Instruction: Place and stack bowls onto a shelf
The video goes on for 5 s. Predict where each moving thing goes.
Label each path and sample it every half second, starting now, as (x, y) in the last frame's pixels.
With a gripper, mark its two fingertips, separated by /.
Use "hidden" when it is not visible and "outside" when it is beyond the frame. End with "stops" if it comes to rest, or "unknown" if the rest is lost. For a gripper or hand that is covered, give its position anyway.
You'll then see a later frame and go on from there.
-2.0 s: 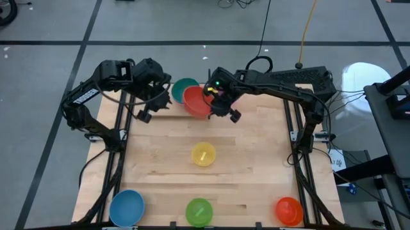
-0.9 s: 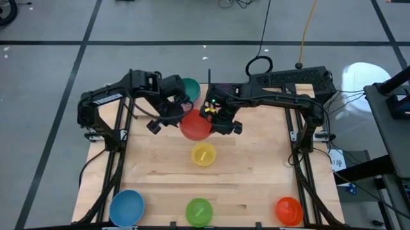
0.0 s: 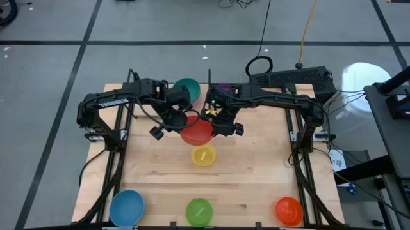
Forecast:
red bowl: (196, 130) (194, 130) (192, 121) (186, 97) (183, 81) (185, 83) (185, 87) stops
robot's left gripper: (181, 130)/(179, 132) (178, 132)/(178, 133) (178, 129)/(178, 129) (175, 110)/(175, 111) (177, 95)/(177, 95) (180, 95)/(180, 95) (181, 97)/(181, 99) (175, 98)/(175, 100) (161, 113)/(163, 115) (158, 138)/(160, 141) (137, 167)/(139, 169)
robot's right gripper: (212, 136)/(212, 136) (210, 138)/(209, 137) (210, 123)/(205, 119) (217, 108)/(214, 102) (230, 95)/(229, 88) (236, 92)/(235, 84) (236, 91)/(236, 84) (237, 88)/(237, 80) (237, 87)/(237, 79) (238, 87)/(237, 79) (234, 81)/(235, 73)

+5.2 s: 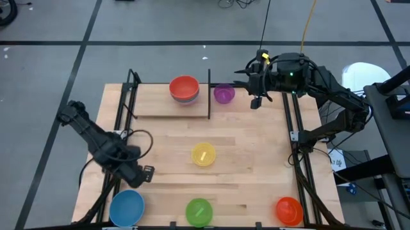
blue bowl: (127, 208) (127, 208) (127, 209) (127, 208) (130, 194) (140, 156) (153, 120) (167, 83) (174, 82) (178, 88) (180, 88)
robot's left gripper: (134, 178)/(137, 179) (139, 201)/(142, 201) (143, 208)/(146, 208) (145, 214)/(147, 214) (143, 203)/(144, 203) (150, 164)/(150, 164) (159, 128)/(159, 128) (172, 92)/(172, 92) (181, 93)/(181, 93) (180, 100)/(180, 100) (183, 101)/(183, 102)
robot's right gripper: (234, 80)/(235, 73) (234, 81)/(235, 73) (234, 81)/(235, 73) (234, 80)/(235, 72) (233, 78)/(234, 70) (233, 78)/(234, 70) (232, 74)/(234, 66) (232, 74)/(234, 66) (234, 68)/(237, 61) stops

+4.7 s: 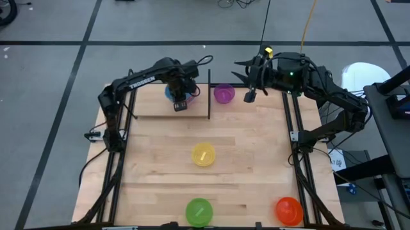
blue bowl: (179, 89) (180, 86) (183, 72) (178, 82) (179, 83) (181, 83) stops
robot's left gripper: (182, 102)/(182, 102) (185, 96)/(185, 97) (187, 83)/(188, 85) (183, 93)/(183, 94) (186, 94)/(187, 95) (187, 94)/(188, 95) (188, 94)/(188, 97) (188, 92)/(189, 95) (186, 92)/(187, 95) (187, 94)/(187, 94) (185, 90)/(186, 94)
robot's right gripper: (233, 71)/(235, 63) (235, 65)/(238, 57) (236, 62)/(239, 54) stops

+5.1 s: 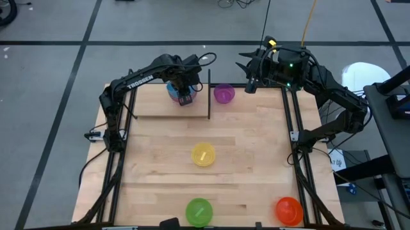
red bowl: (183, 89) (183, 89) (183, 89) (183, 89) (183, 89) (185, 89) (191, 89) stops
blue bowl: (181, 86) (181, 86) (182, 86) (182, 86) (182, 86) (185, 86) (190, 86) stops
teal bowl: (183, 92) (183, 92) (183, 92) (183, 92) (183, 92) (186, 92) (192, 92) stops
pink bowl: (183, 95) (183, 95) (183, 95) (183, 95) (183, 95) (186, 95) (192, 95) stops
robot's left gripper: (184, 89)/(186, 93) (185, 91)/(186, 95) (185, 85)/(186, 89) (170, 80)/(170, 80) (163, 80)/(163, 80) (166, 87)/(166, 87) (171, 90)/(171, 90) (159, 91)/(159, 92) (151, 92)/(151, 93) (145, 92)/(145, 92) (145, 92)/(145, 93)
robot's right gripper: (236, 62)/(239, 54) (236, 62)/(239, 54) (236, 62)/(239, 54) (236, 62)/(239, 54) (237, 62)/(239, 54) (237, 62)/(239, 54) (237, 62)/(239, 54) (240, 77)/(242, 70) (228, 118)/(227, 112) (221, 150)/(220, 144) (219, 159)/(216, 154)

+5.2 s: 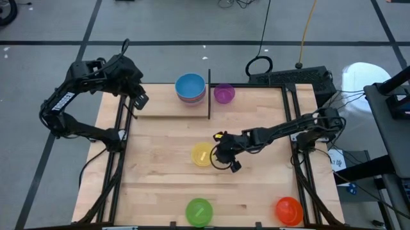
robot's left gripper: (145, 92)/(145, 93) (145, 93)/(145, 93) (145, 93)/(145, 93) (146, 96)/(147, 96) (151, 101)/(152, 102) (154, 110)/(155, 112) (171, 131)/(170, 135) (189, 137)/(186, 141) (193, 153)/(190, 155) stops
robot's right gripper: (215, 160)/(213, 155) (215, 162)/(212, 158) (209, 160)/(209, 159) (208, 159)/(208, 159) (205, 159)/(205, 159) (205, 158)/(205, 158) (205, 158)/(205, 158) (206, 162)/(206, 162) (207, 164)/(207, 164) stops

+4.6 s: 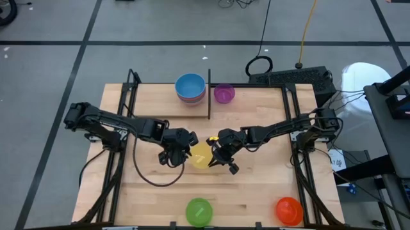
translucent yellow bowl: (201, 156) (202, 157) (202, 162) (203, 166) (204, 169) (205, 170) (205, 172) (204, 168) (204, 164) stops
robot's left gripper: (191, 155)/(188, 157) (194, 154)/(191, 156) (194, 158)/(191, 159) (192, 166)/(190, 167) (194, 164)/(192, 165) (195, 166)/(193, 167) (189, 166)/(189, 166) (191, 160)/(190, 162) (192, 164)/(190, 166) (195, 163)/(192, 165) (195, 161)/(192, 163)
robot's right gripper: (208, 166)/(208, 166) (209, 167)/(209, 167) (209, 171)/(209, 171) (213, 178)/(213, 178) (213, 177)/(213, 177) (214, 179)/(214, 179) (216, 180)/(216, 180) (211, 172)/(211, 172) stops

